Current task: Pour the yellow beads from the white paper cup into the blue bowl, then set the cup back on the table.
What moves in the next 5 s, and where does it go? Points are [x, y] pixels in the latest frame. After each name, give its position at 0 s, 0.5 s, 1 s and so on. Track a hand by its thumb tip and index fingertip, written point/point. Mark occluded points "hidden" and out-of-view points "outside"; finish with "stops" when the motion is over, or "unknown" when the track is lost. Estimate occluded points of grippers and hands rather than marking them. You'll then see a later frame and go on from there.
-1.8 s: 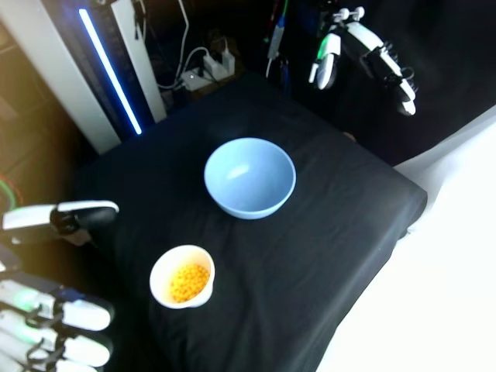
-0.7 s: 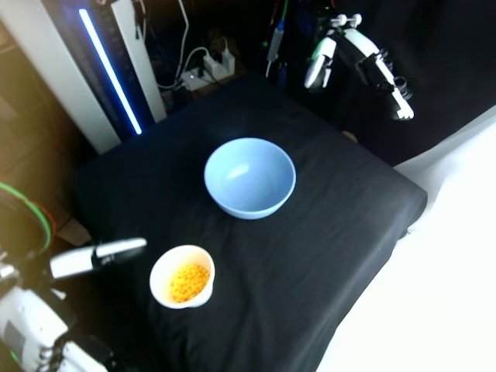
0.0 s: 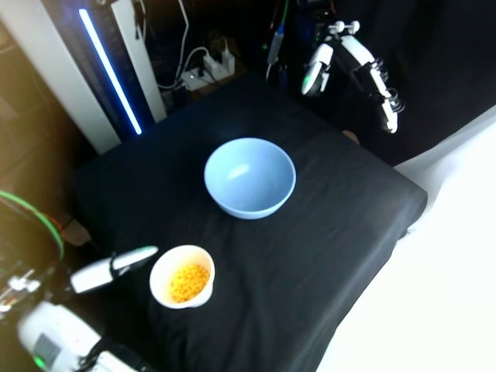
white paper cup: [183, 277] [183, 277] [183, 277] [183, 277] [183, 276] [186, 273] [189, 268] [195, 257] [204, 242] [212, 227] [223, 228]
left robot hand: [157, 250]/[178, 370] [177, 243]/[201, 370] [191, 239]/[228, 339] [196, 240]/[234, 327] [200, 239]/[237, 316] [202, 234]/[237, 306] [204, 229]/[234, 293] [206, 222]/[236, 277] [209, 214]/[243, 259] [212, 205]/[250, 241] [224, 203]/[260, 243]
right robot hand: [305, 94]/[391, 131] [303, 95]/[389, 133] [303, 95]/[388, 134] [303, 96]/[388, 135] [303, 97]/[387, 136] [302, 98]/[387, 137] [301, 99]/[386, 138] [301, 100]/[385, 139] [300, 103]/[384, 141] stops

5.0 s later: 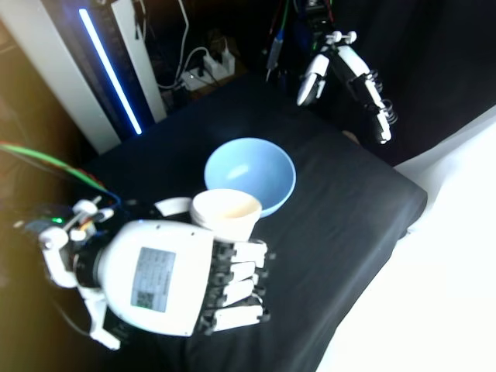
white paper cup: [223, 228] [233, 217] [234, 211] [235, 205] [236, 198] [238, 191] [234, 192] [236, 191] [230, 192] [223, 198] [210, 223]
left robot hand: [224, 203]/[260, 243] [233, 196]/[266, 228] [234, 189]/[268, 215] [236, 182]/[271, 203] [237, 174]/[274, 191] [240, 167]/[275, 180] [236, 169]/[271, 181] [240, 165]/[274, 178] [234, 165]/[271, 183] [226, 171]/[266, 194] [214, 195]/[254, 231]

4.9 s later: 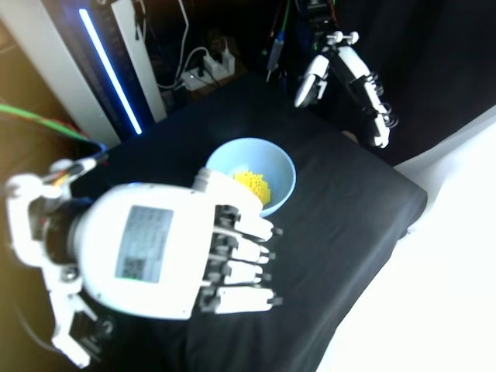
white paper cup: [215, 217] [190, 247] [165, 277] [165, 281] [165, 285] [168, 287] [166, 288] [165, 289] [155, 285] [180, 292] [201, 298]
left robot hand: [217, 191]/[259, 226] [204, 211]/[236, 253] [191, 232]/[214, 281] [195, 235]/[213, 285] [198, 239]/[212, 288] [198, 243]/[215, 290] [197, 244]/[226, 300] [195, 246]/[226, 311] [184, 225]/[228, 315] [179, 219]/[219, 348] [173, 219]/[202, 370]

